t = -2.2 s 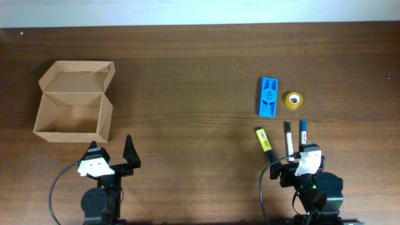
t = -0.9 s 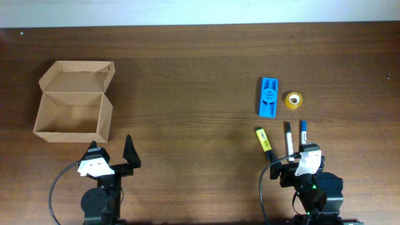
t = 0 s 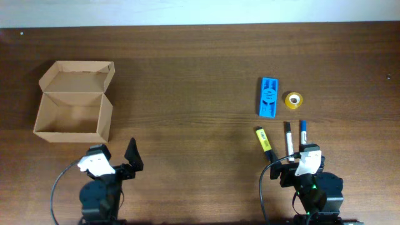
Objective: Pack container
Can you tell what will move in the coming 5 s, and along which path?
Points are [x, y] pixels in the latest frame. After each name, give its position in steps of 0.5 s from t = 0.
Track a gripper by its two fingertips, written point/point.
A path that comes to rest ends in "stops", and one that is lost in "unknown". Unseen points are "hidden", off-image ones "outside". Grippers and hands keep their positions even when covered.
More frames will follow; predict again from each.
open cardboard box: [74, 102] [74, 102] [74, 102] [74, 102] [76, 106] [77, 104] [135, 81] [172, 89] [194, 102] stops
robot's left gripper: [101, 146]/[131, 139] [79, 93]/[118, 88] [80, 88]/[114, 85] [86, 106]/[116, 103] [105, 118]/[114, 117] [111, 115]/[111, 115] [170, 80]/[170, 80] [224, 95]/[224, 95] [224, 107]/[224, 107] [225, 105]/[225, 105] [216, 102]/[230, 102]

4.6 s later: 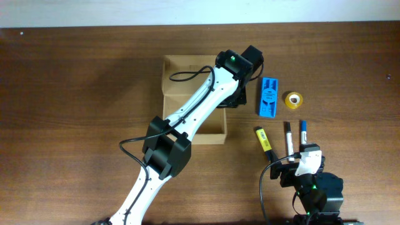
robot's left gripper: [223, 104]/[228, 104] [214, 96]/[229, 96] [191, 57]/[217, 57] [77, 57]/[108, 50] [55, 108]/[84, 98] [53, 114]/[87, 103] stops
robot's right gripper: [272, 151]/[302, 147] [272, 151]/[302, 147] [272, 151]/[302, 147] [272, 151]/[302, 147] [272, 151]/[302, 147] [273, 151]/[303, 147] [277, 141]/[307, 142] [275, 83]/[305, 88] [265, 84]/[289, 92] [256, 97]/[280, 101] [259, 103]/[272, 105]

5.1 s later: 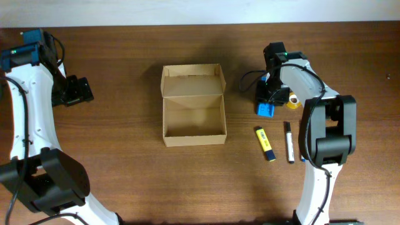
blue rectangular plastic piece: [267, 97] [269, 92] [230, 83] [195, 104] [192, 113] [190, 123] stops
robot's right gripper: [262, 103]/[270, 104] [263, 98]/[272, 99] [235, 76]/[244, 70] [200, 107]/[200, 96] [199, 118]/[198, 108] [198, 128]/[197, 119] [197, 134]/[197, 115] [198, 119]/[199, 107] [258, 56]/[258, 56] [296, 84]/[296, 84] [297, 96]/[302, 97]

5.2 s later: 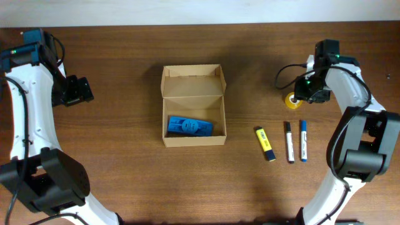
yellow tape roll: [294, 100] [294, 100] [294, 102] [287, 86] [240, 98] [196, 117] [186, 125] [181, 135] [179, 137] stops
robot's right gripper: [296, 97]/[308, 99] [297, 98]/[308, 100] [298, 104]/[299, 104] [291, 91]/[291, 91] [233, 77]/[233, 77] [191, 110]/[191, 110] [185, 121]/[185, 121] [180, 132]/[180, 132] [181, 139]/[181, 128] [179, 108]/[184, 93] [260, 58]/[273, 50]

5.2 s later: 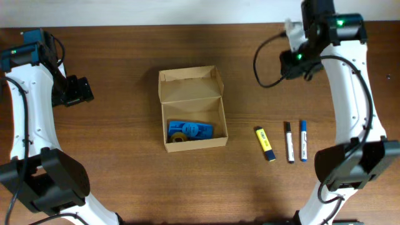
yellow highlighter with dark cap: [265, 144] [265, 144] [265, 144] [262, 144] [262, 114] [235, 91] [207, 101] [194, 122] [190, 134] [190, 139] [190, 140]
robot's right gripper: [281, 77]/[295, 73] [258, 128]/[272, 124] [255, 142]/[268, 139] [261, 140]/[262, 140] [260, 119]/[261, 119] [246, 61]/[247, 60] [192, 105]/[192, 103] [189, 122]/[189, 121] [186, 135]/[186, 134] [186, 137]/[186, 128] [201, 87]/[207, 76]

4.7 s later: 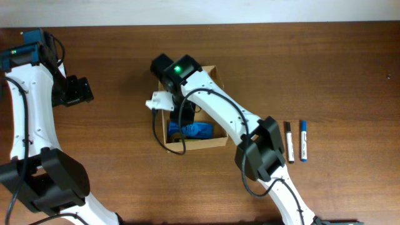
white marker with black cap: [289, 142] [289, 142] [289, 142] [289, 142] [288, 142] [287, 142] [280, 116] [248, 87] [197, 112] [195, 118] [192, 124]
robot's right gripper: [182, 123]/[184, 112] [256, 70]/[266, 61] [300, 122]/[317, 121] [287, 139]/[300, 140] [282, 141]/[294, 141] [286, 144]/[287, 144] [285, 128]/[286, 128] [229, 75]/[229, 75] [190, 112]/[190, 112] [193, 124]/[193, 124] [192, 130]/[192, 126]

